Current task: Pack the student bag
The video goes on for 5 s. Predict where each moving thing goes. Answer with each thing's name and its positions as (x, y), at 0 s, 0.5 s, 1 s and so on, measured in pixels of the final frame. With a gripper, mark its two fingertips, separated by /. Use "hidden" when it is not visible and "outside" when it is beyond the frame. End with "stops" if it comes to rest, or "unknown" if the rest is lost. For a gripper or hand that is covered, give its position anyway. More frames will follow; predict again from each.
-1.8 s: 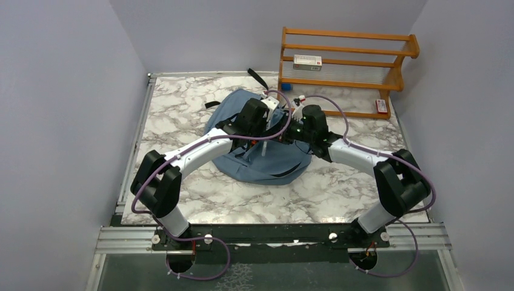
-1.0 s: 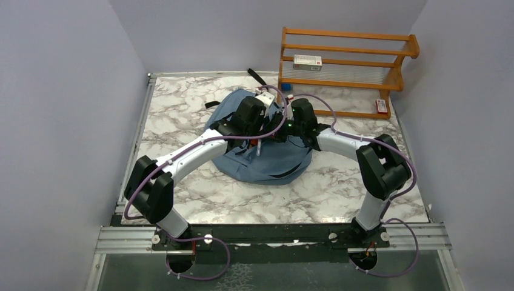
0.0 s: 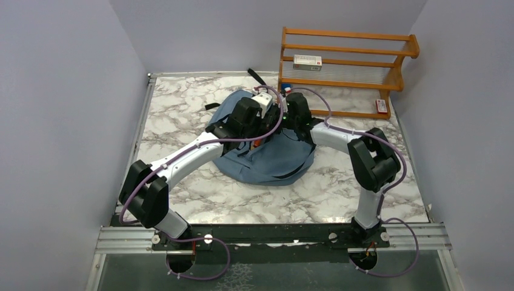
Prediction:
robot's left gripper: (256, 127)/(256, 127) (256, 126)/(256, 126) (257, 128)/(257, 128) (258, 129)/(258, 129) (259, 131)/(259, 131) (263, 133)/(263, 133) (262, 133)/(269, 136) (247, 116)/(257, 119) (227, 128)/(237, 128) (212, 126)/(222, 124) (210, 130)/(221, 128)
robot's right gripper: (252, 126)/(254, 127) (249, 125)/(254, 128) (263, 123)/(269, 125) (268, 132)/(277, 134) (268, 136)/(270, 137) (266, 134)/(267, 134) (270, 137)/(270, 137) (272, 133)/(275, 133) (263, 127)/(269, 124) (245, 161)/(246, 152) (248, 173)/(246, 166)

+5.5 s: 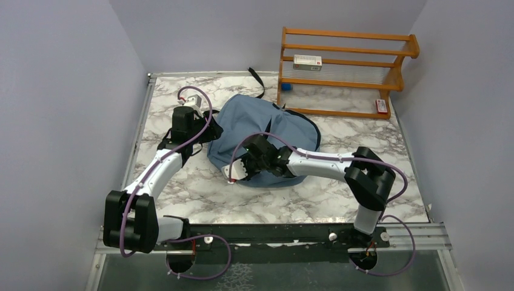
robot's left gripper: (211, 131)/(222, 129) (212, 131)/(223, 129) (211, 131)/(222, 129) (211, 132)/(223, 129) (220, 129)/(232, 129) (242, 137)/(253, 143) (243, 138)/(255, 144) (250, 146)/(255, 148) (249, 154)/(252, 155) (249, 161)/(251, 162) (249, 163)/(251, 164)
robot's right gripper: (245, 166)/(242, 159) (248, 167)/(246, 161) (246, 164)/(246, 164) (244, 156)/(244, 156) (249, 143)/(249, 143) (250, 129)/(250, 129) (249, 126)/(249, 126) (249, 128)/(249, 128) (254, 132)/(254, 132) (262, 119)/(262, 119) (261, 105)/(264, 104)

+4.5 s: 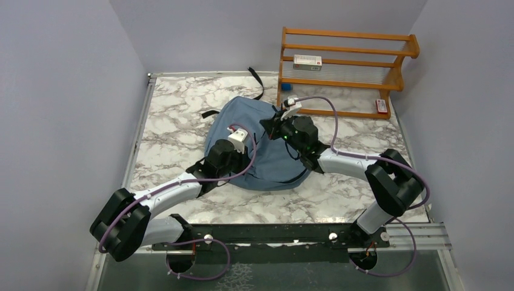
robot's left gripper: (249, 160)/(251, 161) (249, 163)/(251, 164) (249, 163)/(251, 164) (249, 164)/(251, 164) (249, 164)/(251, 165) (249, 164)/(251, 165) (249, 164)/(251, 164) (249, 163)/(250, 164) (247, 164)/(248, 164) (240, 161)/(242, 162) (236, 146)/(254, 152)
robot's right gripper: (262, 120)/(262, 120) (262, 105)/(264, 104) (252, 127)/(257, 126) (249, 142)/(256, 140) (249, 145)/(254, 144) (253, 142)/(253, 142) (256, 136)/(256, 136) (264, 123)/(264, 123) (273, 108)/(273, 108) stops

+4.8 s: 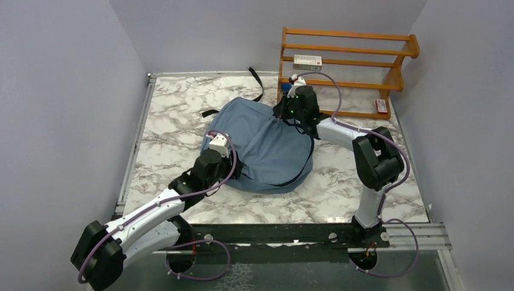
robot's left gripper: (231, 161)/(243, 163) (248, 137)/(266, 148) (255, 143)/(260, 147) (253, 149)/(253, 149) (251, 150)/(251, 150) (248, 151)/(248, 151) (246, 152)/(247, 153) (239, 151)/(249, 155) (234, 140)/(253, 143) (212, 143)/(233, 137) (210, 151)/(231, 143)
robot's right gripper: (275, 108)/(275, 108) (275, 111)/(275, 111) (274, 111)/(274, 111) (275, 112)/(275, 112) (270, 114)/(270, 114) (268, 118)/(268, 118) (273, 114)/(276, 113) (277, 106)/(285, 105) (285, 113)/(295, 113) (289, 123)/(299, 123) (287, 134)/(297, 135)

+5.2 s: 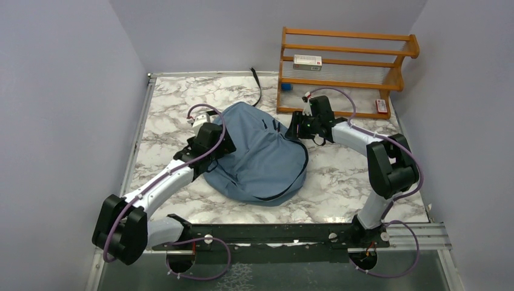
blue backpack: (253, 154) (251, 156) (238, 158) (220, 162) (203, 165) (200, 162) stops
robot's left gripper: (211, 152)/(231, 143) (214, 153)/(234, 145) (210, 136)/(232, 129) (198, 110)/(223, 104) (182, 97)/(209, 91) (187, 101)/(214, 96) (198, 105)/(223, 102) (181, 109)/(206, 105) (164, 118)/(191, 113) (165, 121)/(191, 115) (166, 123)/(192, 117)
robot's right gripper: (285, 136)/(295, 136) (281, 142)/(284, 142) (277, 139)/(277, 139) (252, 134)/(253, 134) (222, 139)/(222, 139) (224, 124)/(230, 121) (269, 100)/(283, 95) (317, 103)/(341, 102) (337, 113)/(362, 117) (348, 112)/(374, 117) (350, 111)/(377, 116)

